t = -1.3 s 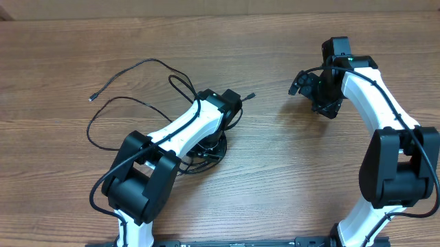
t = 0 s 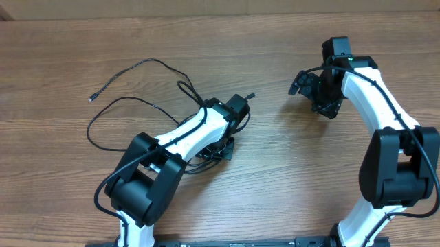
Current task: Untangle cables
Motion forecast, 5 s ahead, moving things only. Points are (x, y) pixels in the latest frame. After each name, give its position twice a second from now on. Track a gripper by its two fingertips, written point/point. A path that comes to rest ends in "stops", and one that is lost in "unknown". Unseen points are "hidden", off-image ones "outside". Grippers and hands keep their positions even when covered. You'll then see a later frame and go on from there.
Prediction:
robot's left gripper: (209, 158)/(211, 158) (208, 150)/(208, 150) (207, 147)/(211, 147) (205, 155)/(210, 157) (209, 151)/(212, 152) (211, 155)/(217, 157) (210, 155)/(215, 156) (207, 152)/(211, 153) (211, 153)/(212, 154) (209, 149)/(209, 149) (199, 140)/(199, 140)

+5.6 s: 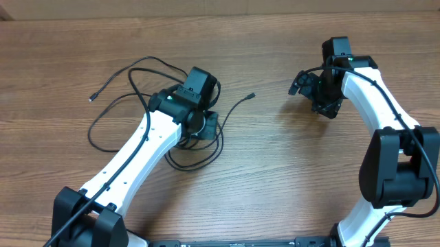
robot's left gripper: (202, 129)/(203, 129) (180, 149)/(181, 149) (183, 138)/(184, 138) (172, 142)/(189, 144) (176, 148)/(184, 150) (172, 147)/(183, 151) (170, 148)/(184, 152) (178, 149)/(194, 155) (179, 152)/(193, 157) (184, 156)/(186, 157) (189, 152)/(189, 152)

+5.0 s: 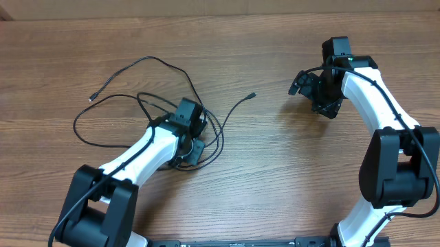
black cable with silver plugs: (133, 126) (115, 121) (97, 116) (96, 114) (104, 114) (108, 114) (108, 114) (90, 127) (64, 143) (39, 150) (31, 145)
robot's left gripper: (189, 152)/(189, 152) (140, 107)/(142, 107) (87, 119)/(90, 115) (122, 110)/(128, 106) (148, 118)/(162, 116) (155, 118)/(167, 118) (158, 117)/(165, 116) (151, 122)/(151, 122) (114, 127)/(114, 127) (85, 120)/(85, 120) (77, 108)/(77, 108)

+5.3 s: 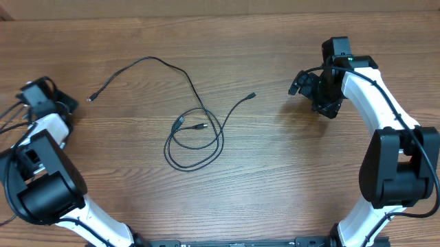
robot's left gripper: (60, 107)/(60, 106) (57, 97)/(65, 88) (116, 92)/(116, 92) (167, 114)/(169, 112) (190, 129)/(199, 128) (196, 133)/(198, 132) (173, 130)/(175, 130) (160, 135)/(163, 134) (176, 121)/(191, 119) (200, 144)/(211, 145) (218, 148)/(227, 149)

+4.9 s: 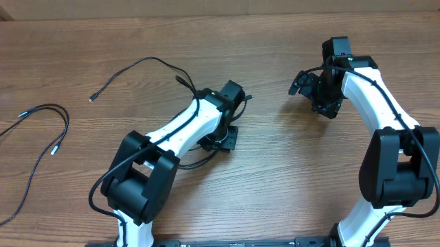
black cable with black plugs: (198, 134) (198, 134) (198, 134) (198, 134) (199, 134) (200, 134) (202, 134) (203, 133) (207, 134) (217, 137) (223, 138)
black USB cable: (170, 112) (170, 112) (170, 112) (170, 112) (170, 112) (171, 112) (173, 111) (173, 111) (175, 111) (179, 110) (183, 111)
robot's left gripper: (216, 148)/(225, 150) (221, 139)/(230, 141) (219, 138)/(227, 139) (218, 137)/(228, 138) (219, 138)/(228, 139) (230, 142)/(240, 142) (234, 146)/(245, 146) (220, 133)/(232, 133) (232, 141)/(242, 141) (252, 150)/(263, 150) (266, 155)/(266, 155)

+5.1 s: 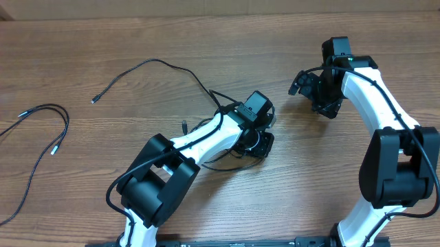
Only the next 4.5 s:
black cable with black plugs: (225, 139) (223, 136) (220, 130) (204, 86) (163, 45) (92, 94) (70, 98) (49, 103) (47, 99) (49, 95)
black USB cable: (184, 111) (184, 111) (184, 109) (184, 106) (185, 101) stops
robot's left gripper: (266, 154)/(266, 154) (264, 145)/(264, 145) (253, 134)/(253, 134) (223, 70)/(223, 70) (150, 32)/(150, 32) (95, 22)/(96, 22) outside (4, 87)/(4, 87) outside/(16, 76) (19, 82)/(19, 82)

